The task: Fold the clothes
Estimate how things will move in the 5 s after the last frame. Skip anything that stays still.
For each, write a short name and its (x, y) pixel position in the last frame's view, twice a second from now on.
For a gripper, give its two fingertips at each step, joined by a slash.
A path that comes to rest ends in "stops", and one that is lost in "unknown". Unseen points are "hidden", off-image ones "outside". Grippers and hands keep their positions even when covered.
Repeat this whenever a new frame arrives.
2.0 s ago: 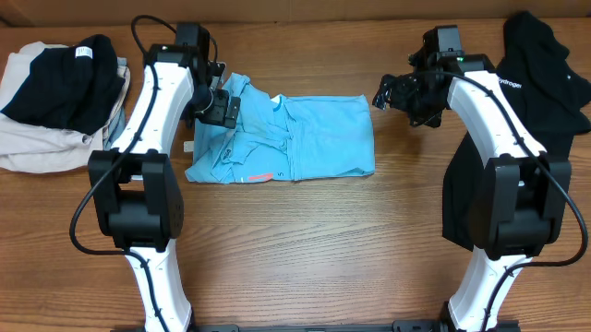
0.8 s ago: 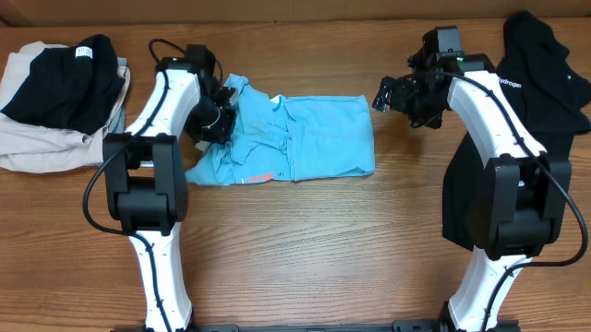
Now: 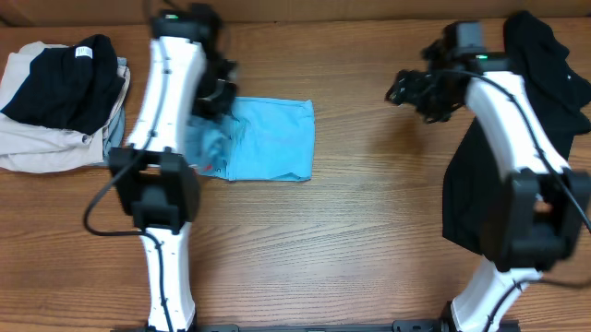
light blue printed t-shirt: (248, 138) (267, 140) (268, 140) (268, 140) (268, 140) (271, 139) (276, 137) (278, 137) (268, 133) (244, 121) (240, 114)
robot's left gripper: (225, 122)/(226, 122) (289, 117)/(325, 139) (219, 66)/(265, 70) (133, 73)/(181, 61) (136, 79)/(183, 69) (136, 78)/(183, 70) (136, 78)/(183, 69) (191, 94)/(229, 96) (221, 159)/(258, 177) (270, 120)/(301, 148) (258, 133)/(262, 134)
robot's right gripper: (392, 95)/(421, 106) (441, 75)/(475, 92) (405, 80)/(441, 92) (260, 129)/(296, 122) (243, 147)/(269, 139) (308, 162)/(330, 158) (278, 136)/(295, 128) (331, 112)/(369, 113) (385, 104)/(423, 115) stops

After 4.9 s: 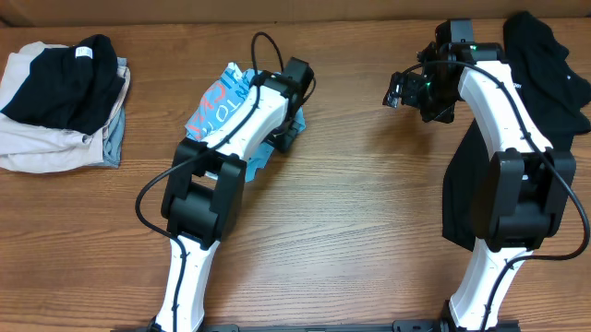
light blue printed t-shirt: (243, 120) (233, 100) (100, 51) hidden hidden (51, 96) (54, 95) (57, 94) (61, 93) (57, 92) (54, 90)
robot's left gripper: (254, 129)/(278, 143) (227, 86)/(232, 88) (68, 37)/(74, 38) outside outside (74, 75)/(109, 76) (27, 45)/(84, 45) (15, 82)/(63, 73) (44, 102)/(87, 92) outside/(29, 22) outside/(29, 20)
robot's right gripper: (386, 104)/(423, 115) (386, 105)/(423, 116) (386, 111)/(423, 123) (382, 108)/(418, 120) (376, 109)/(412, 120) (376, 108)/(412, 120) (376, 108)/(412, 119) (376, 109)/(412, 120) (376, 107)/(413, 118) (422, 38)/(474, 46) (474, 94)/(537, 101)

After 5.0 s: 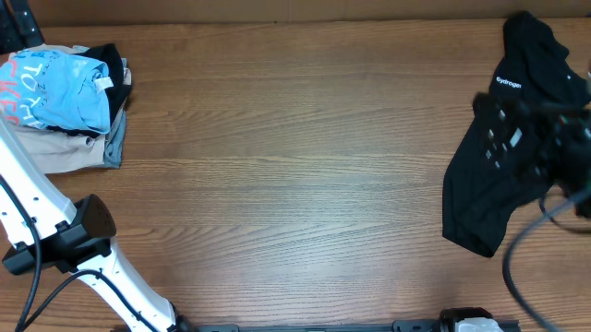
robot's left gripper: outside/(29, 20) outside/(29, 20) outside/(29, 20) outside/(29, 20) outside/(29, 20) outside/(29, 20) (31, 38)/(95, 29) (134, 119)/(196, 131) (124, 170)/(183, 169) (135, 197)/(185, 190) (137, 201)/(186, 193)
robot's right gripper: (474, 94)/(537, 101) (482, 81)/(547, 93) (460, 145)/(513, 153) (437, 175)/(483, 177) (427, 183)/(471, 186) stops

